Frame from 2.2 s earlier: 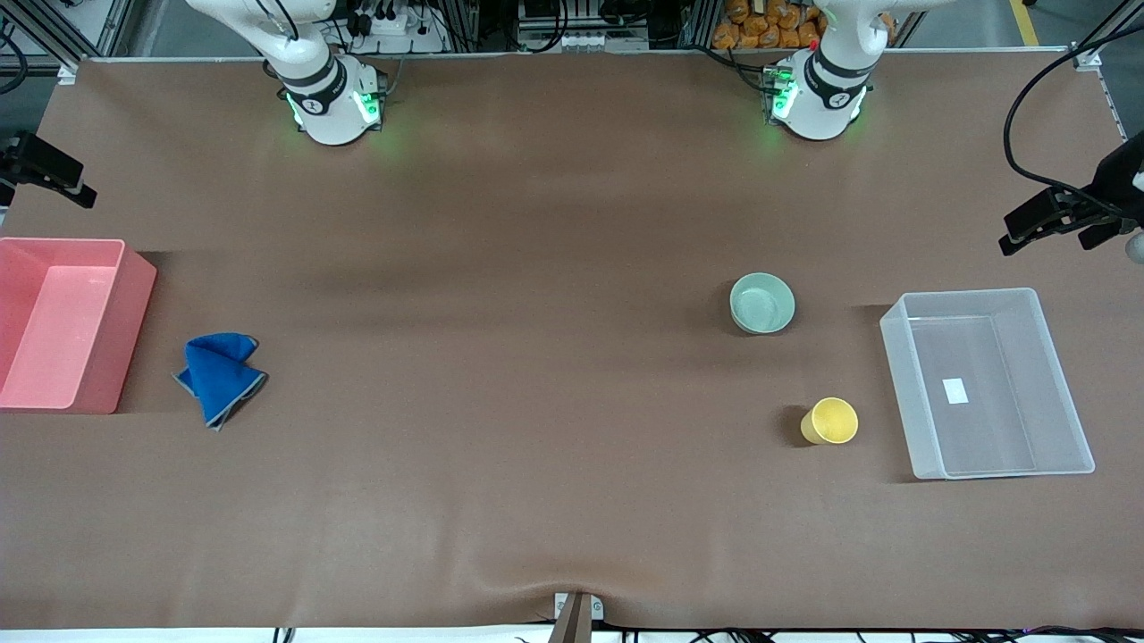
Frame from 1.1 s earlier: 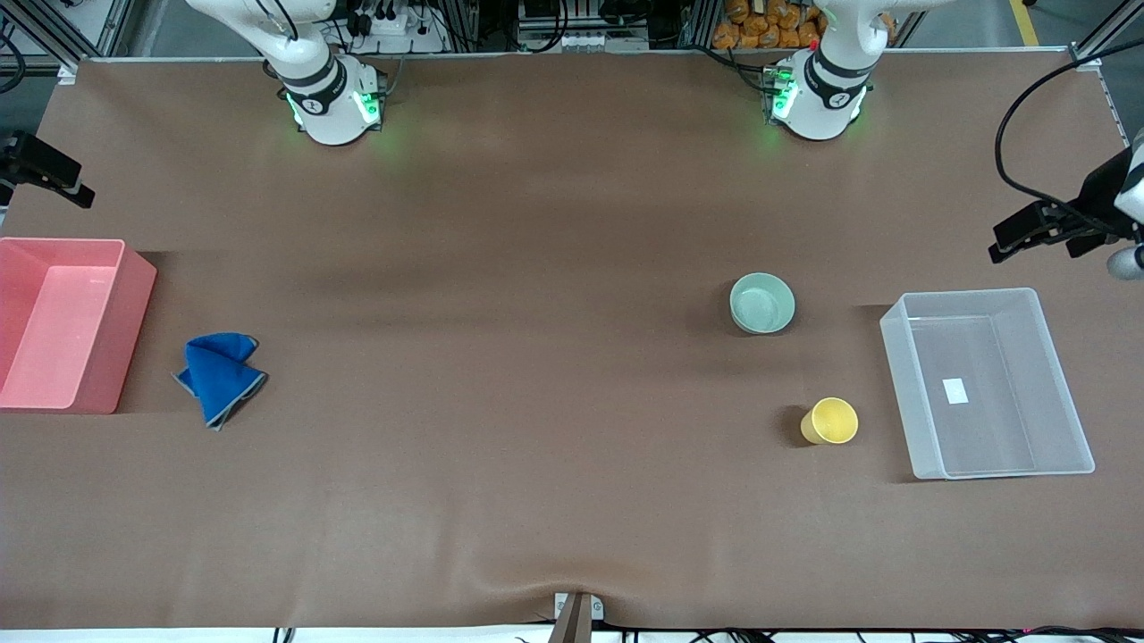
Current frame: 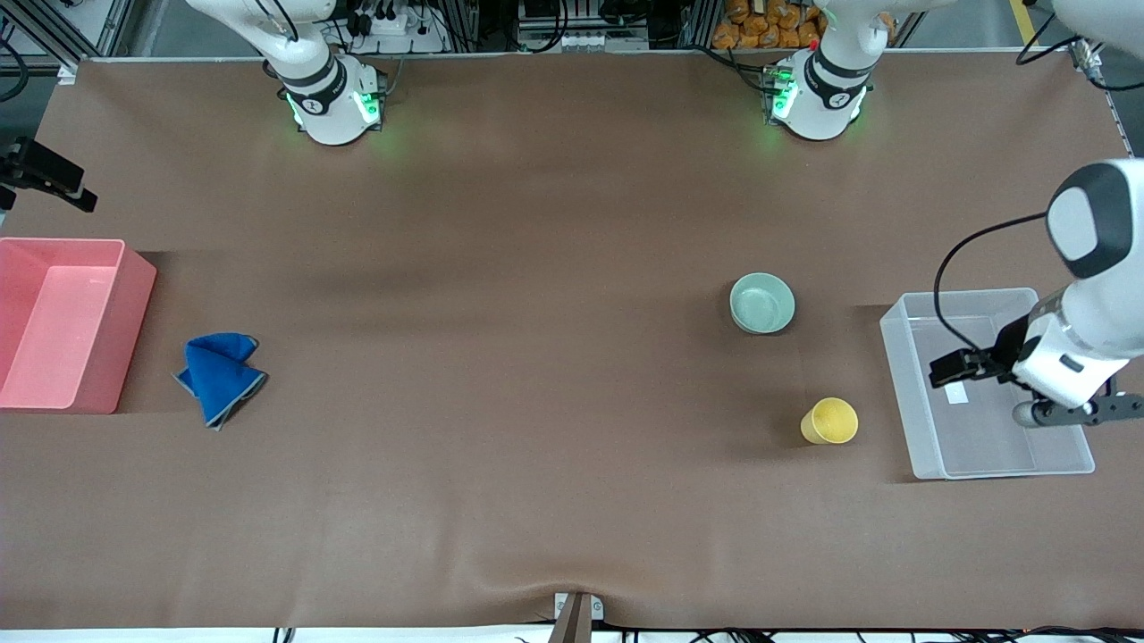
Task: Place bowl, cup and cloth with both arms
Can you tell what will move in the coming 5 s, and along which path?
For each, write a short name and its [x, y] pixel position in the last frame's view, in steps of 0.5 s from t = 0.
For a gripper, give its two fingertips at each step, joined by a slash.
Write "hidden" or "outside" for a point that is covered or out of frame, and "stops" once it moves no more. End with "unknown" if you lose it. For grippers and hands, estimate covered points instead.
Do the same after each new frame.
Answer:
yellow cup: [829, 422] [829, 422] [829, 422] [829, 422] [829, 422] [829, 422] [829, 422] [832, 425] [864, 428] [916, 419] [968, 404]
robot's left gripper: [934, 383]/[994, 378] [903, 425]/[959, 421] [867, 435]/[921, 432] [853, 434]/[901, 432] [848, 439]/[890, 436] [837, 435]/[877, 432] [833, 424]/[864, 422] [846, 424]/[848, 424] [873, 432]/[875, 431] [944, 414]/[945, 414] [1002, 403]/[1003, 403]
robot's right gripper: [16, 203]/[92, 205] [25, 217]/[98, 220] [32, 224]/[104, 227] [47, 237]/[116, 240] [55, 246]/[123, 249] [69, 239]/[134, 242] [140, 298]/[194, 302] [140, 350]/[190, 351] [158, 376]/[202, 372] [172, 375]/[214, 372] [190, 371]/[226, 371]

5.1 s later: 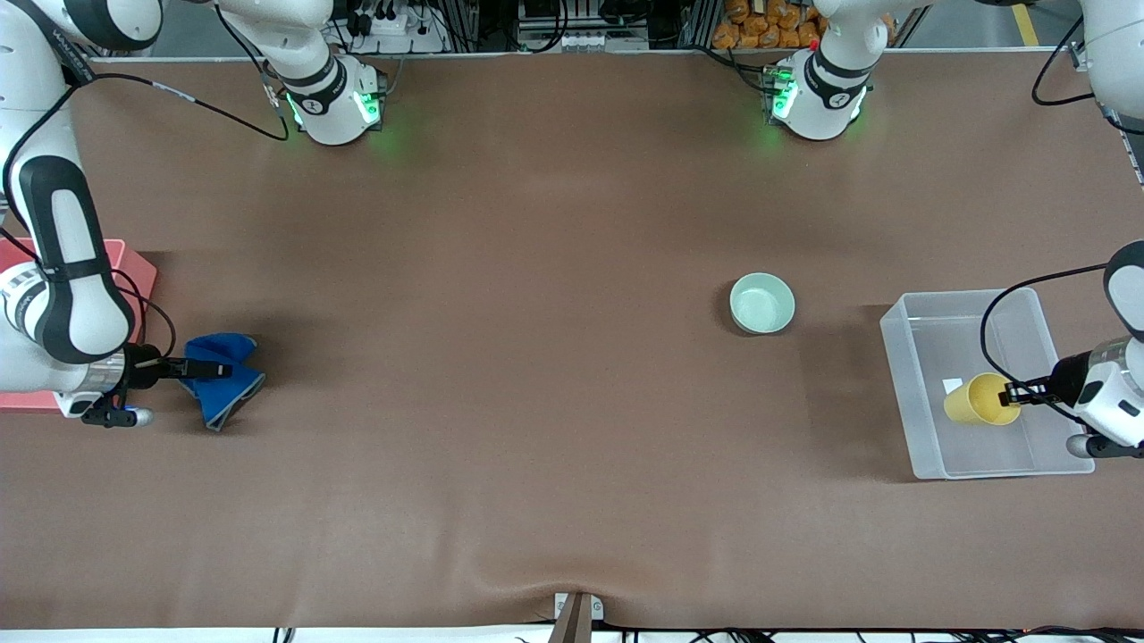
yellow cup: [983, 400] [975, 406] [966, 411] stops
blue cloth: [220, 377] [220, 377] [220, 377] [213, 381] [200, 385] [185, 386] [160, 369] [71, 301] [14, 263] [7, 251] [4, 244]
robot's left gripper: [1004, 401]/[1005, 400] [988, 399]/[989, 399] [985, 410]/[987, 410] [974, 420]/[976, 420] [961, 424]/[983, 424] [970, 422]/[1020, 422] [987, 397]/[1040, 397] [895, 378]/[944, 378] [825, 349]/[871, 348] [786, 324]/[829, 321] [771, 313]/[809, 311]
robot's right gripper: [194, 370]/[228, 371] [206, 371]/[224, 369] [211, 372]/[213, 372] [201, 375]/[203, 374] [187, 380]/[189, 380] [172, 385]/[175, 384] [147, 366]/[149, 365] [55, 293]/[59, 292] outside outside outside

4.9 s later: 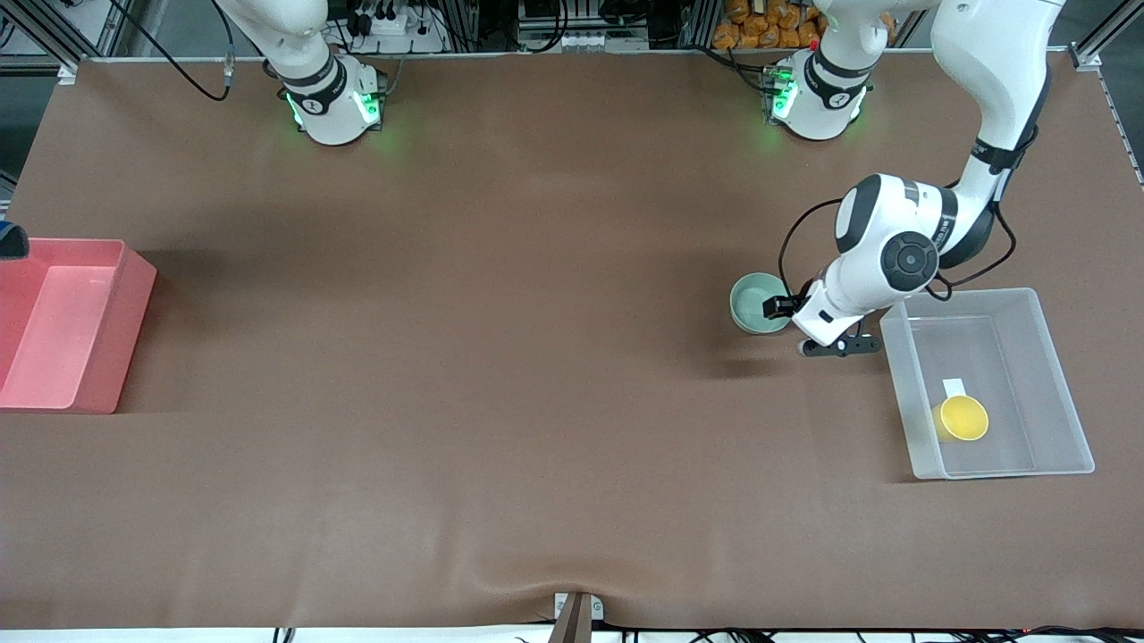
pale green bowl: [761, 304] [760, 306] [759, 308] [790, 314] [858, 324] [926, 334] [973, 342] [996, 346] [1005, 352] [979, 357] [964, 358]
blue cloth: [4, 243] [5, 248] [6, 253] [8, 259] [11, 266] [13, 273] [16, 290] [19, 317] [27, 341] [38, 348] [38, 348]
robot's left gripper: [772, 314]/[811, 312] [769, 307]/[803, 305] [782, 304]/[787, 304] [796, 317]/[797, 317] [883, 334]/[885, 334] [951, 336]/[953, 336] [1034, 342]/[1036, 342] [1047, 348]/[1049, 348] [1036, 352]/[1037, 352] [1009, 356]/[1010, 356] [988, 356]/[990, 355]
robot's right gripper: outside outside outside outside outside outside outside [2, 313]/[5, 312] outside/[4, 332] outside/[17, 329] outside/[22, 323]

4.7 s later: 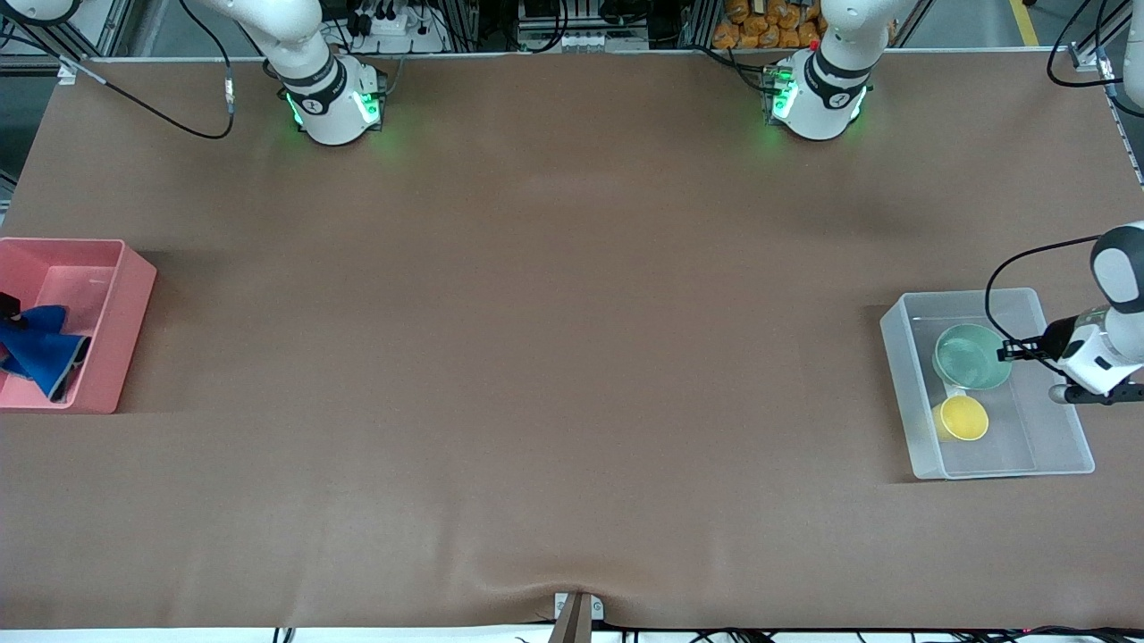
robot's left gripper: [1001, 356]/[1002, 356] [986, 356]/[991, 356] [984, 361]/[1022, 362] [1011, 371]/[1064, 373] [1002, 379]/[1056, 380] [959, 384]/[1016, 381] [963, 358]/[1025, 349] [968, 306]/[1036, 295] [975, 278]/[1045, 270] stops
robot's right gripper: outside/[20, 326] outside/[17, 319] outside/[8, 302] outside outside outside/[19, 240] outside/[46, 228] outside/[33, 222] [5, 224]/[77, 230] [25, 222]/[99, 224] [25, 222]/[99, 224]

